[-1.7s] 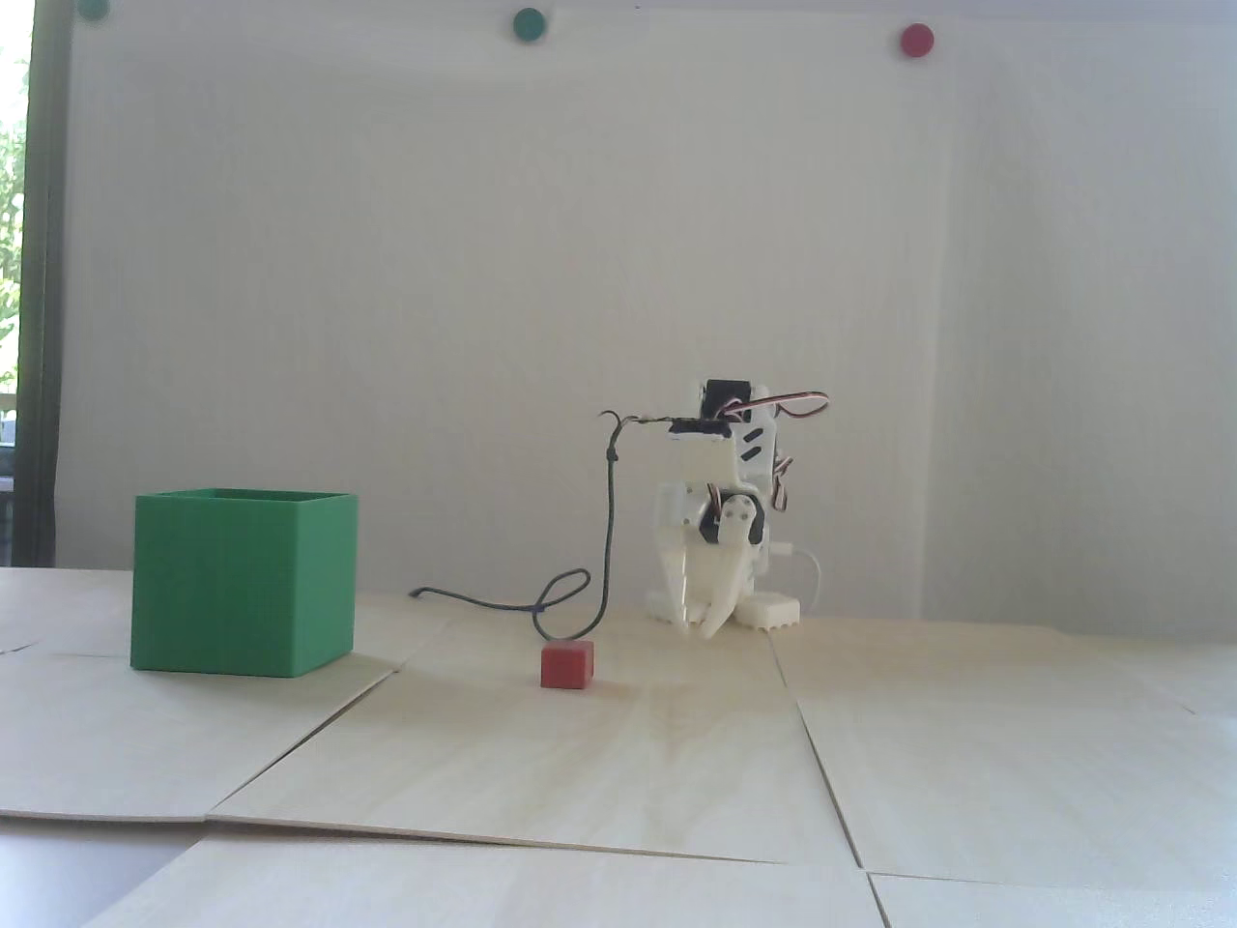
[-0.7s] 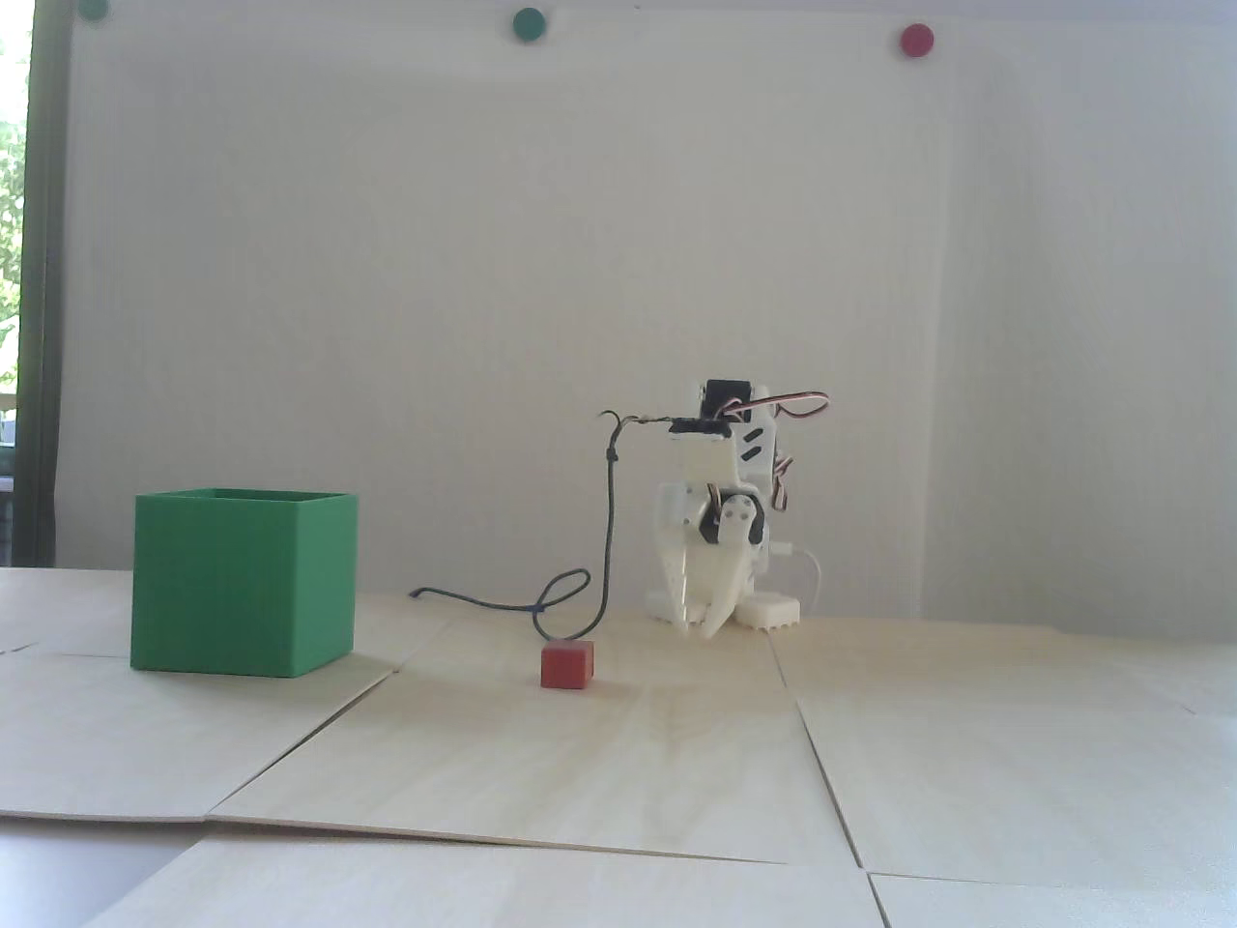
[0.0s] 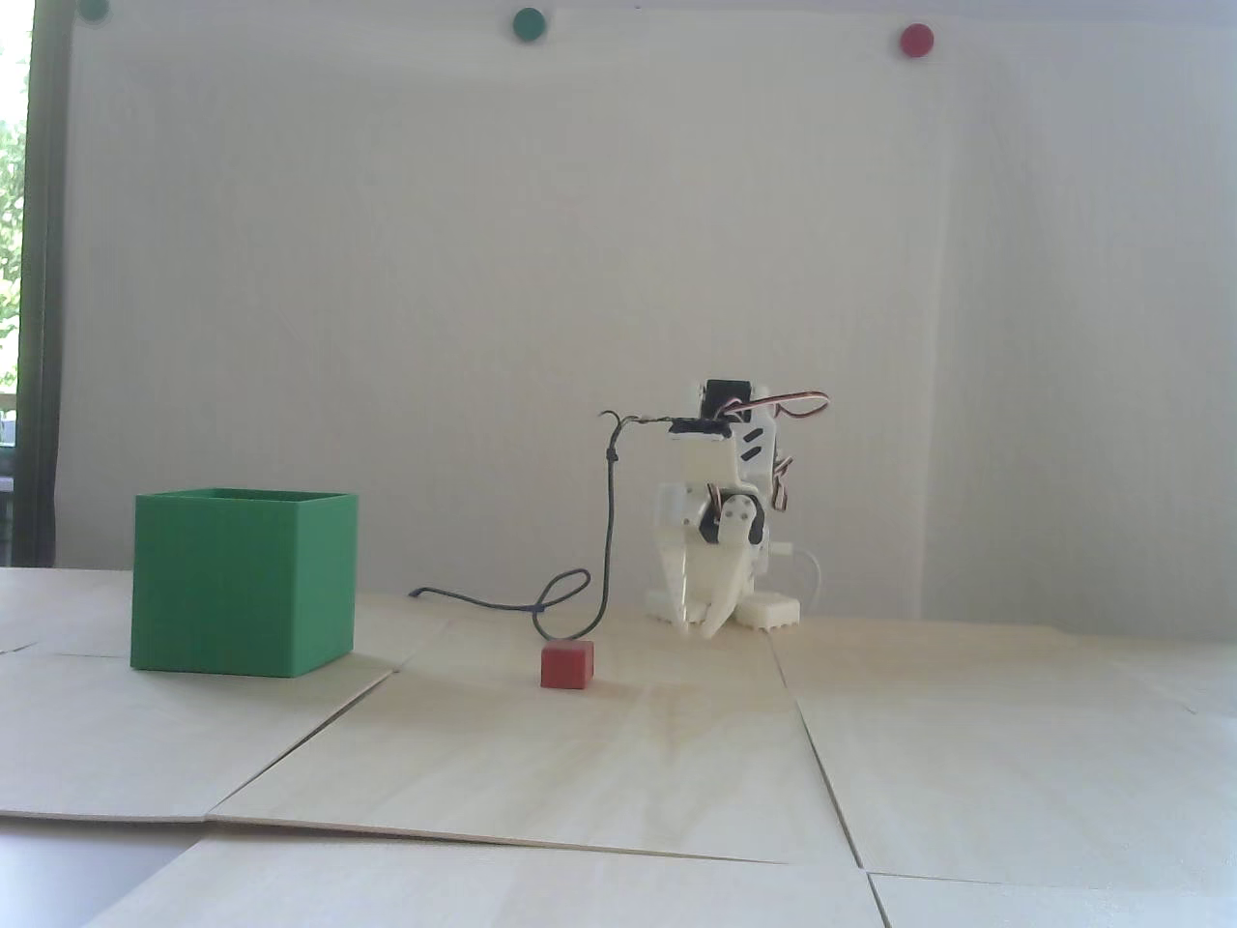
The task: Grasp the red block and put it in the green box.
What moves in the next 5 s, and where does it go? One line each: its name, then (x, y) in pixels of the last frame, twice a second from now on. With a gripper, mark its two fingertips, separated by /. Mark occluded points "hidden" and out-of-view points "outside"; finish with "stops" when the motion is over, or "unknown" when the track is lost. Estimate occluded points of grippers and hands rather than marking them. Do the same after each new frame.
gripper: (702, 621)/(703, 621) (732, 622)/(732, 622) (740, 490)/(740, 490) (740, 520)/(741, 520) (706, 573)/(707, 573) (715, 565)/(716, 566) (586, 661)/(586, 661) (574, 663)/(577, 665) (625, 562)/(632, 561) (655, 557)/(667, 557) (677, 549)/(691, 550)

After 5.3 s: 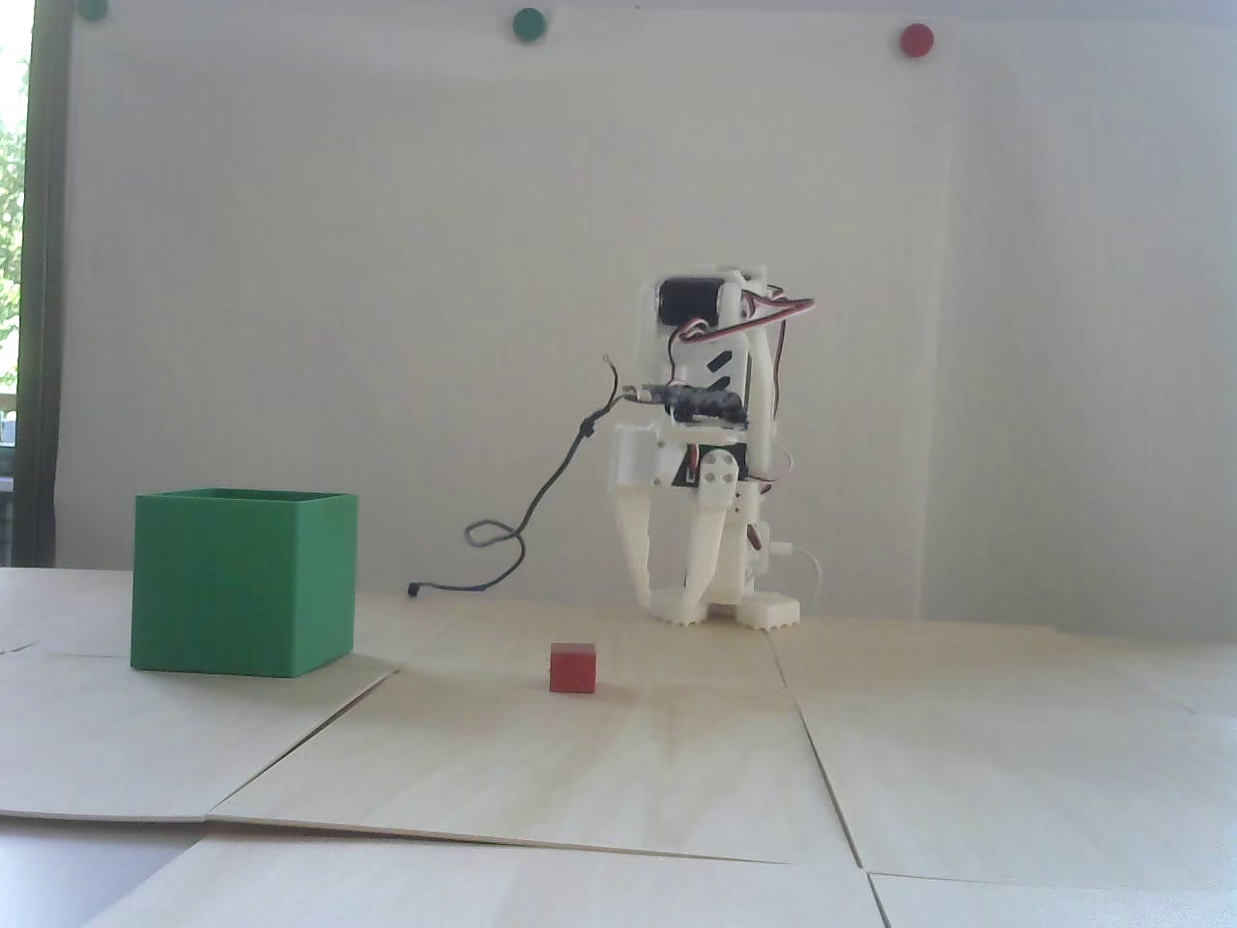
gripper: (672, 603)/(686, 604) (665, 587)/(679, 588) (657, 591)/(672, 592) (593, 586)/(607, 587) (577, 612)/(592, 614) (577, 612)/(658, 620) (588, 610)/(682, 618) (613, 629)/(702, 638) (607, 634)/(699, 642) stops

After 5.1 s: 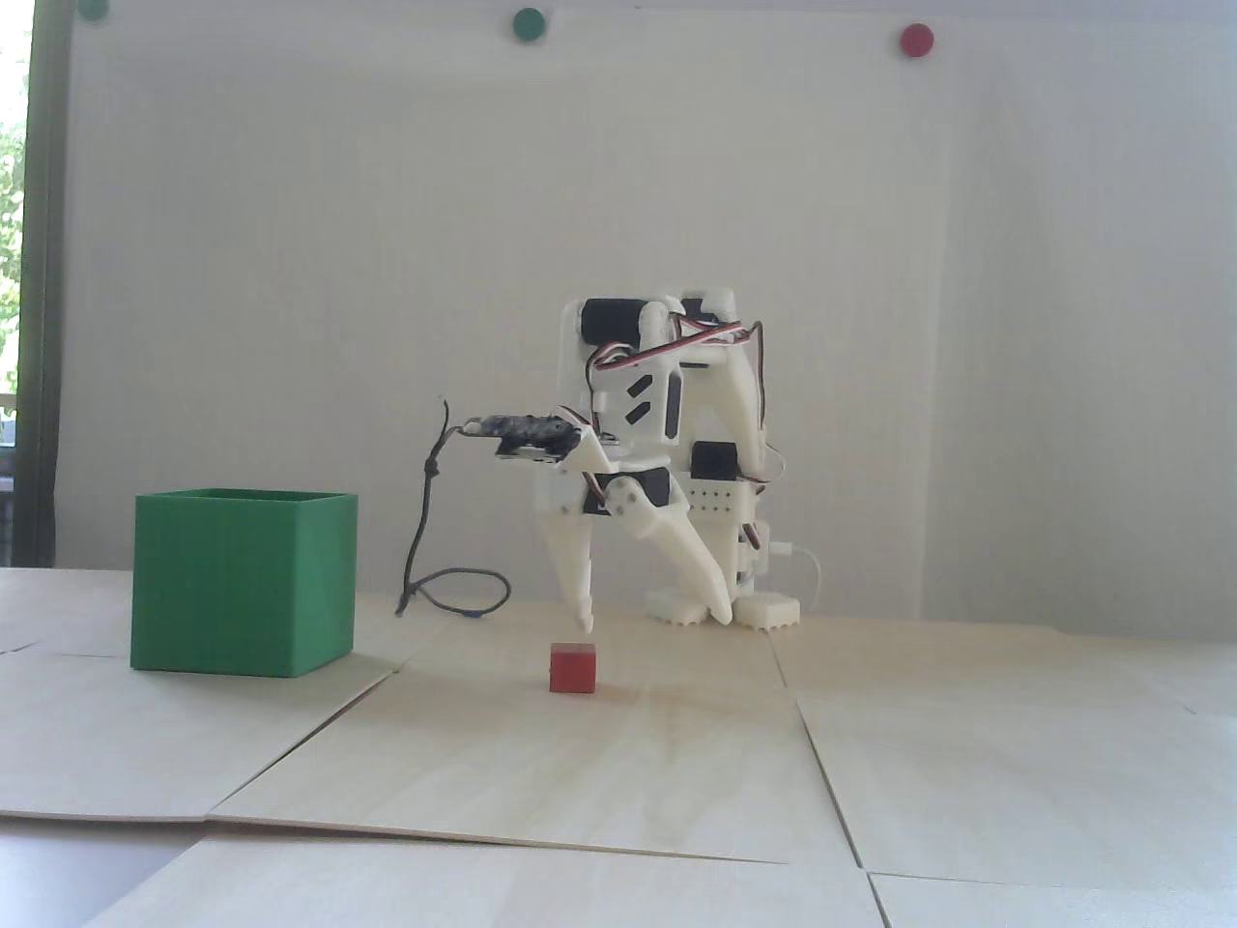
gripper: (604, 632)/(691, 642) (596, 633)/(684, 641) (607, 632)/(693, 642) (608, 631)/(690, 642) (619, 632)/(696, 644) (605, 634)/(688, 639) (621, 630)/(715, 636) (631, 627)/(722, 630) (619, 650)/(708, 655) (541, 624)/(627, 632) (603, 644)/(691, 653)

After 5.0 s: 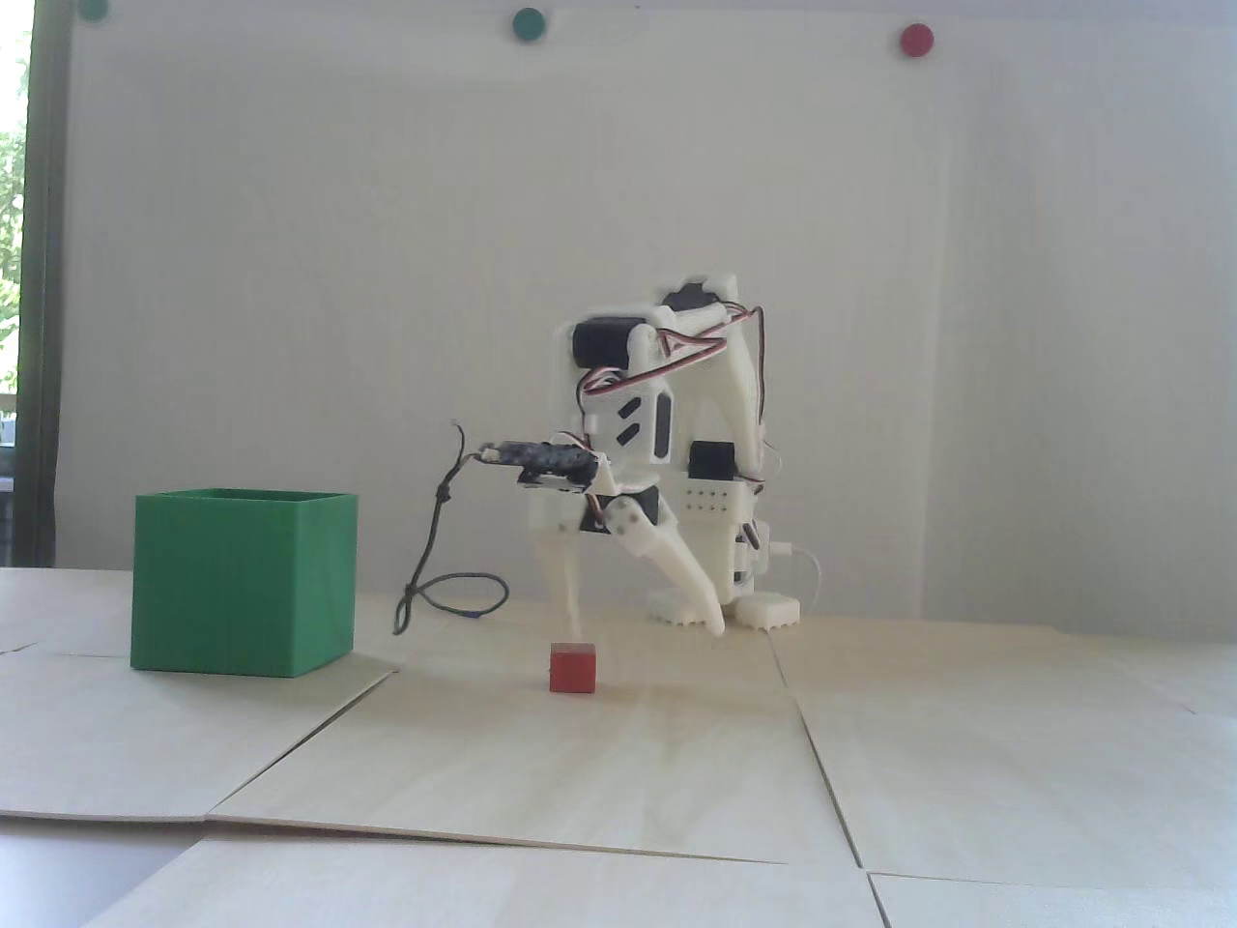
gripper: (603, 644)/(691, 653) (620, 641)/(710, 650) (600, 611)/(691, 619) (549, 626)/(631, 636) (537, 628)/(595, 635) (538, 636)/(593, 643) (541, 683)/(603, 689) (573, 683)/(634, 687) (608, 682)/(660, 684) (593, 663)/(641, 666) (587, 631)/(636, 635)

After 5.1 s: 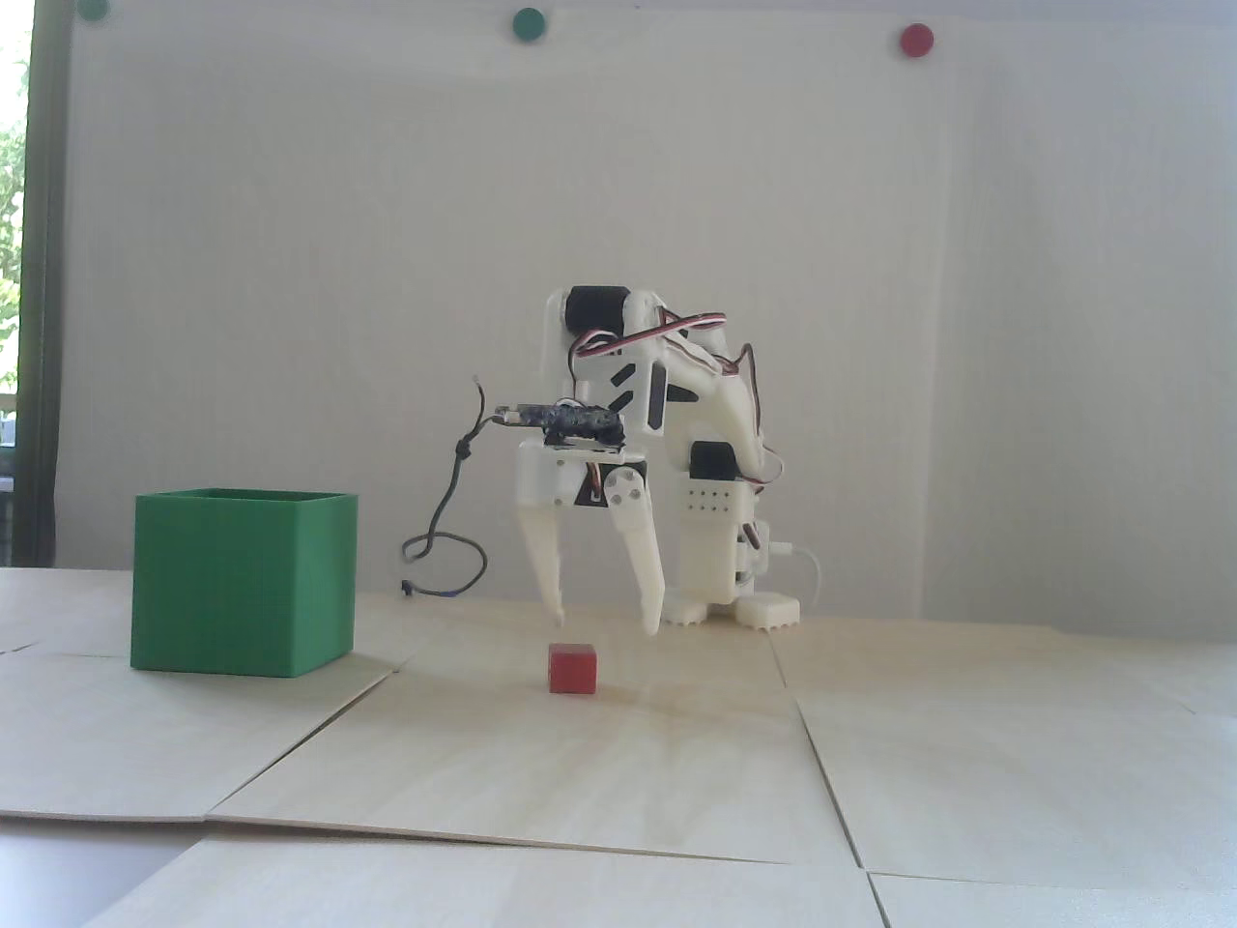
red block: (572, 669) (571, 670) (570, 671) (570, 671) (570, 671) (570, 671) (570, 671) (570, 671) (570, 671) (565, 671) (532, 666)
gripper: (587, 632)/(636, 636) (586, 658)/(658, 664) (576, 654)/(672, 662) (559, 646)/(672, 656) (571, 643)/(681, 651) (582, 638)/(690, 644) (538, 645)/(652, 658) (509, 655)/(599, 668) (529, 662)/(600, 670) (510, 660)/(571, 668) (475, 654)/(532, 662)

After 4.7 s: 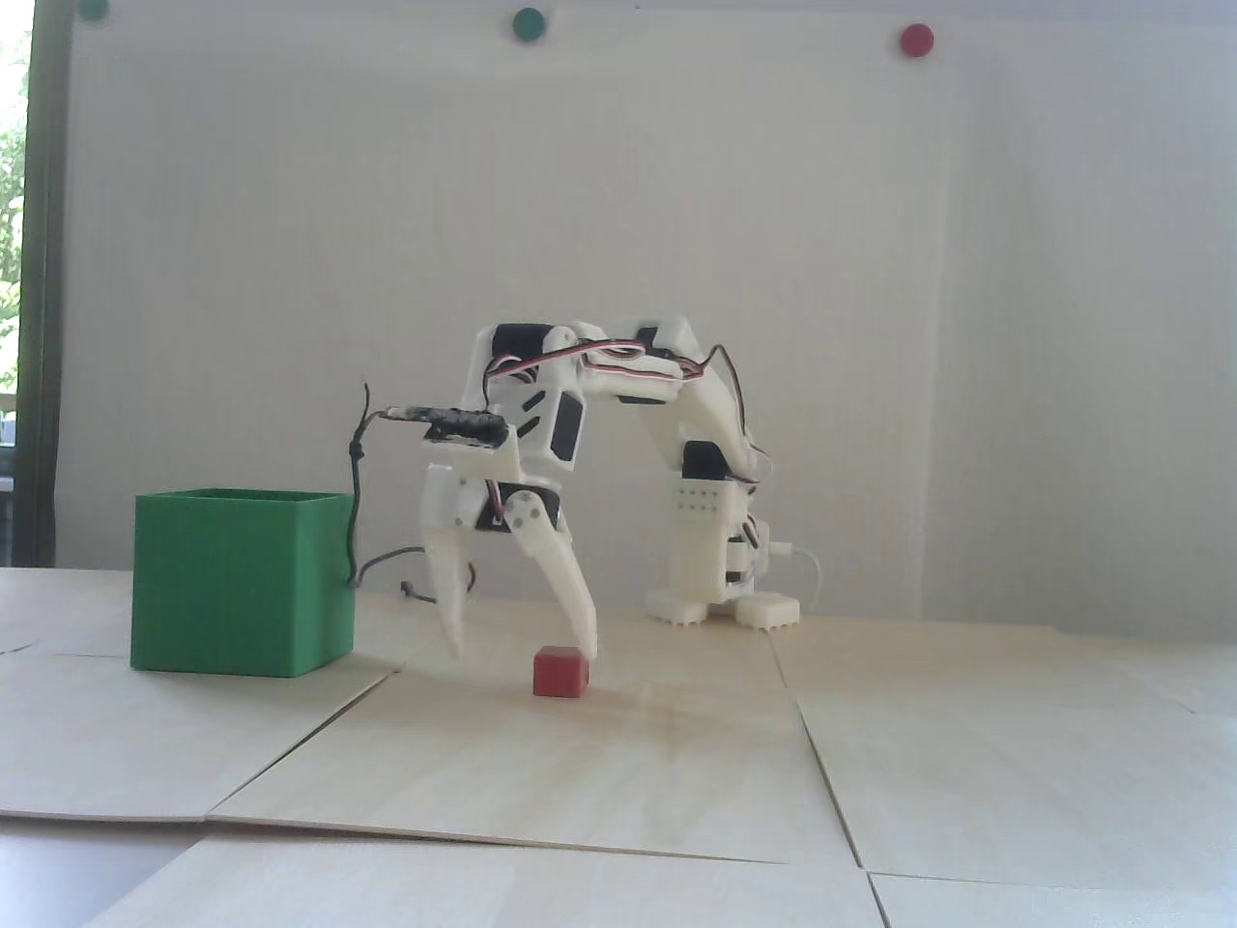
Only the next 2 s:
red block: (560, 671) (512, 663) (511, 628) (472, 522) (416, 394)
gripper: (475, 652)/(553, 664) (483, 662)/(500, 665) (484, 661)/(501, 663) (477, 471)/(492, 472) (285, 293)/(295, 290)

